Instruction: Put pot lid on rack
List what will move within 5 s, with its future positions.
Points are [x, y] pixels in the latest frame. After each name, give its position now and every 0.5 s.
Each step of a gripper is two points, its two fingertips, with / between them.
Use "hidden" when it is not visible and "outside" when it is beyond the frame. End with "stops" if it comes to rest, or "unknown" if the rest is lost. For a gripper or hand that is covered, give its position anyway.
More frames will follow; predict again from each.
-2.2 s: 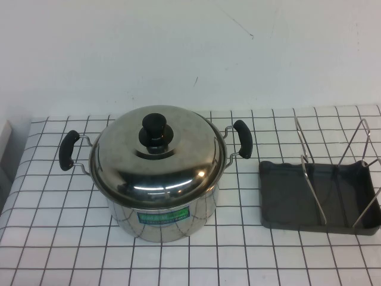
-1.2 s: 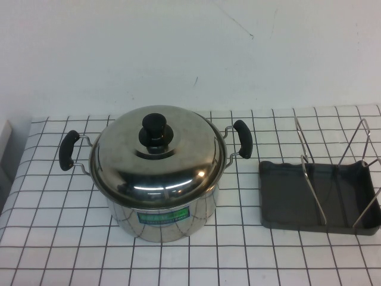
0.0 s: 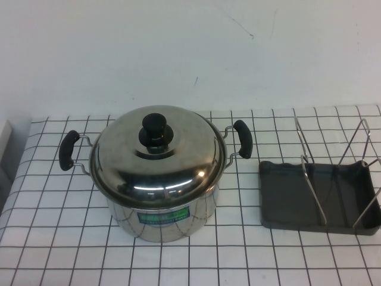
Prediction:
robot's left gripper: outside outside outside outside outside outside [121, 84]/[121, 84] [131, 109]/[170, 115] [132, 115]/[168, 120] [132, 115]/[167, 120] [134, 118]/[170, 123]

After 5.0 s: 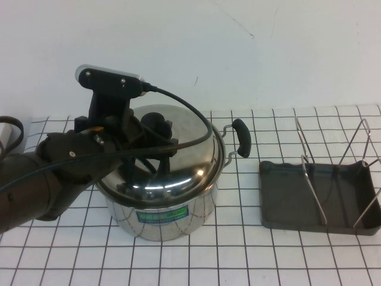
steel pot lid with black knob: [156, 154] [156, 154] [156, 154] [155, 153] [150, 150] [165, 141] [219, 124] [279, 121] [343, 158] [373, 159] hidden
steel pot with black handles: [157, 173] [157, 173] [157, 173] [156, 172] [150, 171] [143, 171] stops
robot's left gripper: [134, 118]/[170, 123] [133, 118]/[168, 122] [135, 120]/[169, 125] [135, 115]/[169, 122] [141, 114]/[160, 117] [122, 79]/[143, 81] [161, 39]/[183, 34] [264, 48]/[291, 52] [357, 58]/outside outside outside

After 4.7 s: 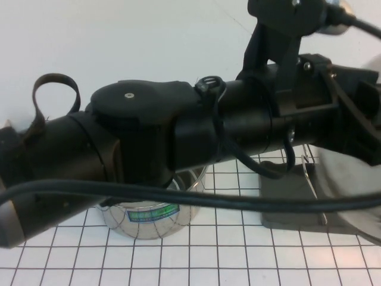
steel pot lid with black knob: [379, 152] hidden [369, 97] [348, 119] [338, 139] [337, 146] [336, 152] [340, 152] stops
robot's left gripper: outside outside [272, 195]/[273, 196] [237, 203]/[237, 203] [239, 201]/[239, 201] [237, 205]/[237, 206] [234, 212]/[235, 212] [233, 212]/[233, 212] [100, 165]/[101, 165] [44, 196]/[44, 196] [75, 235]/[75, 236]
robot's right gripper: outside outside [372, 85]/[375, 84] [326, 115]/[330, 114] [315, 135]/[319, 135] [309, 136]/[328, 133] [332, 111]/[354, 108] [366, 78]/outside outside outside outside

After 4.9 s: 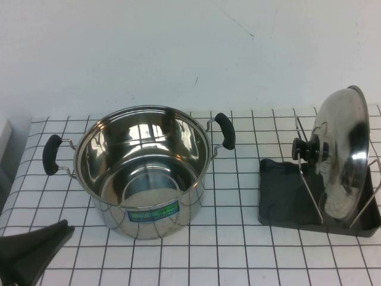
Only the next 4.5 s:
robot's left gripper: [73, 231]/[74, 231] [78, 249]/[78, 250] [76, 250]/[76, 250] outside outside stops

